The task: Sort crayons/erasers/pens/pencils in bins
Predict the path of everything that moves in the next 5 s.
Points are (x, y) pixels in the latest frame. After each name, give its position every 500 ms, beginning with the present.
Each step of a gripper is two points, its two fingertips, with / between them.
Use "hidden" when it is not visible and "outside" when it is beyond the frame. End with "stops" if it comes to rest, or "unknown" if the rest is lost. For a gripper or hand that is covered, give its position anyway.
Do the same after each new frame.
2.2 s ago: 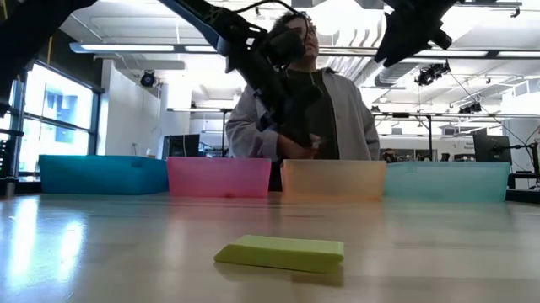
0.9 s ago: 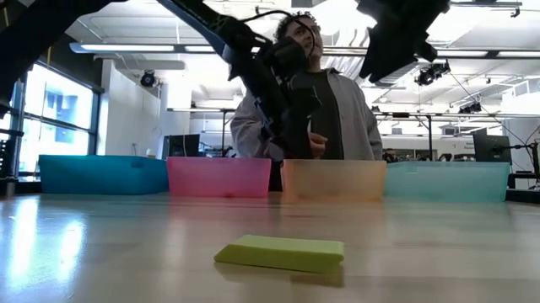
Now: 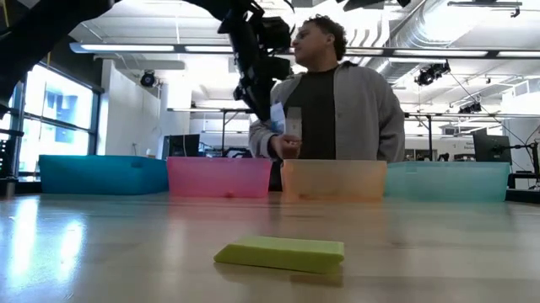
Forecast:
robot's left gripper: (265, 121)/(268, 119) (270, 103)/(272, 100) (260, 104)/(262, 100) (204, 92)/(206, 87) (159, 88)/(160, 83) (112, 92)/(111, 91) (96, 86)/(96, 84) (74, 95)/(74, 93) stops
robot's right gripper: (338, 3)/(344, 11) outside outside outside outside outside/(301, 3) outside/(301, 17) outside/(298, 21) (320, 15)/(318, 54) (268, 60)/(277, 99) (270, 201)/(280, 201)

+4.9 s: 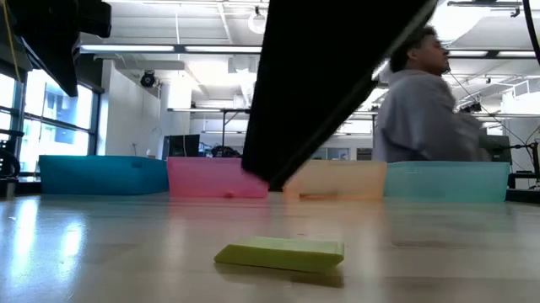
lime green eraser: (281, 253) (281, 253) (280, 252) (280, 251) (279, 251) (280, 247) (280, 246) (233, 188) (173, 116) (154, 73) (146, 37)
robot's left gripper: (74, 95)/(74, 94) (74, 95)/(73, 94) (74, 95)/(73, 94) (74, 95)/(73, 94) (67, 94)/(66, 93) (67, 94)/(66, 93) (45, 90)/(44, 88) (2, 75)/outside (12, 82)/outside (54, 59)/(42, 32) (113, 26)/outside
robot's right gripper: (266, 164)/(276, 175) (307, 262)/(314, 244) (307, 262)/(314, 246) (297, 266)/(299, 254) (297, 262)/(298, 256) (304, 266)/(309, 256) (295, 256)/(297, 254) (249, 206)/(253, 205) (180, 110)/(185, 112) (157, 51)/(161, 53) (153, 24)/(156, 25)

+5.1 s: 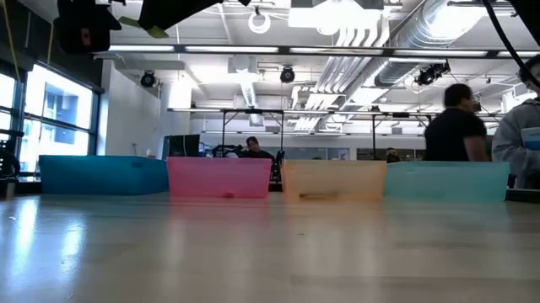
lime green eraser: (143, 27) (126, 11) (127, 15) (133, 33) (140, 81) (137, 107) (129, 125) hidden hidden hidden hidden
robot's left gripper: (119, 25)/outside (124, 30)/(125, 0) (128, 15)/(128, 10) (134, 30)/(134, 29) (146, 82)/(146, 81) (136, 107)/(136, 107) (126, 124)/(127, 124) (121, 134)/(131, 133) (140, 110)/(149, 104) (147, 64)/(152, 52) (135, 67)/(133, 49)
robot's right gripper: (154, 26)/(157, 27) (137, 9)/(140, 10) (137, 12)/(140, 13) (134, 11)/(152, 18) (154, 17)/(174, 24) (184, 36)/(198, 38) (228, 60)/(237, 60) (254, 53)/(261, 52) (262, 68)/(269, 69) (260, 94)/(269, 95) (252, 75)/(264, 79)

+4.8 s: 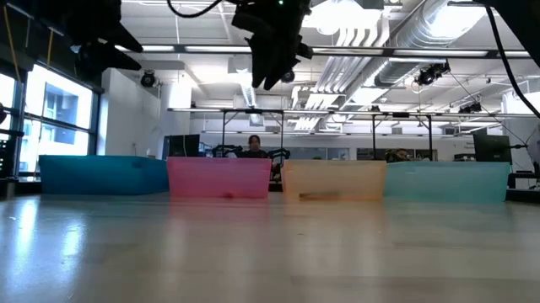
robot's left gripper: (142, 68)/(143, 52) (126, 65)/(120, 47) (117, 56)/(112, 47) (114, 51)/(114, 51) (122, 55)/(122, 54) (124, 29)/(124, 29) (131, 38)/(131, 37) (131, 40)/(131, 39) (131, 47)/(130, 46) stops
robot's right gripper: (257, 87)/(267, 89) (253, 67)/(265, 72) (274, 34)/(285, 39) (335, 2)/(335, 3) outside outside (405, 33)/(405, 33) (416, 69)/(416, 69) (425, 93)/(425, 93) (426, 101)/(426, 101) (425, 102)/(425, 102)

